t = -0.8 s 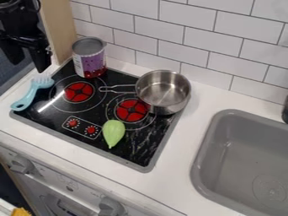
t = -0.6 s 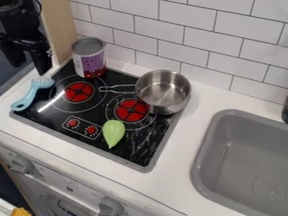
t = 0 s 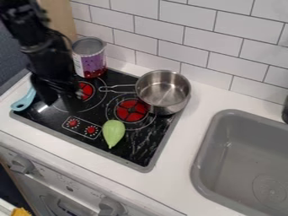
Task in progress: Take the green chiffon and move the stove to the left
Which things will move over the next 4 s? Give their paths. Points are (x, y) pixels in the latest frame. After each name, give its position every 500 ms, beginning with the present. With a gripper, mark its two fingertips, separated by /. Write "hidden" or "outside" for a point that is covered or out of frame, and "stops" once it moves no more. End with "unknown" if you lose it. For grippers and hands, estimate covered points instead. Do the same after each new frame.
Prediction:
green teardrop-shaped toy vegetable: (113, 133) (113, 133) (114, 133) (114, 132) (112, 116) (79, 88) (41, 82) (36, 95) (40, 102)
black robot gripper: (50, 105)/(73, 115) (79, 123)/(103, 136) (99, 137)/(120, 150) (103, 146)/(120, 154) (99, 129)/(113, 137) (65, 99)/(76, 107) (28, 93)/(39, 101) (23, 106)/(34, 114) (27, 112)/(38, 120)

